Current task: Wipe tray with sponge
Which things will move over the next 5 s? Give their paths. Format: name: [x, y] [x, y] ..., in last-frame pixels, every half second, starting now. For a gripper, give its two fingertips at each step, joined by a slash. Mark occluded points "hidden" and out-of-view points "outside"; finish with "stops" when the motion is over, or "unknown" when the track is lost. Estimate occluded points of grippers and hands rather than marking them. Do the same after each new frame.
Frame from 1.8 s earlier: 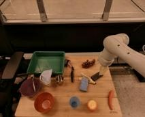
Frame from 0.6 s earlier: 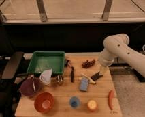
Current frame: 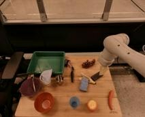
blue sponge: [84, 84] [84, 84] [84, 84] [84, 84] [84, 84] [84, 84] [85, 84] [85, 83] [78, 72] [70, 61] [66, 59]
robot's right gripper: [101, 76]/[96, 64] [101, 75]/[96, 64] [101, 76]/[90, 68] [97, 82]/[84, 78] [90, 86]/[78, 82] [90, 86]/[78, 82] [90, 88]/[80, 85] [87, 85]/[84, 84] [84, 72]/[84, 71] [74, 60]/[73, 59] [66, 60]/[66, 59]

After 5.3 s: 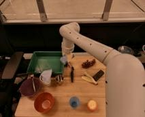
blue sponge: [64, 59] [61, 58] [48, 54] [42, 55] [43, 61] [44, 63] [45, 65] [47, 67] [49, 66] [45, 64] [45, 66]
robot's right gripper: [66, 60]/[66, 59] [64, 58]/[63, 57] [52, 55]/[51, 54] [45, 55]/[44, 55] [45, 62]/[45, 61] [46, 63]/[45, 63] [46, 64]/[45, 64] [48, 67]/[48, 67] [52, 67]/[51, 66] [47, 64]/[47, 64] [44, 68]/[44, 68]

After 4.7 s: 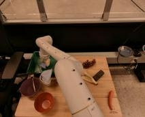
blue sponge: [43, 65] [47, 67] [52, 68] [48, 66] [44, 66] [41, 68] [45, 67] [49, 65] [43, 67] [45, 69] [52, 68]
robot's right gripper: [45, 65]/[45, 65] [46, 70]/[45, 69] [54, 68]/[54, 68] [53, 65]/[52, 65] [43, 66]/[43, 65] [43, 68]/[43, 68] [52, 68]/[52, 68] [51, 66]/[51, 66] [43, 67]/[42, 67] [46, 71]/[45, 71] [55, 69]/[55, 69]

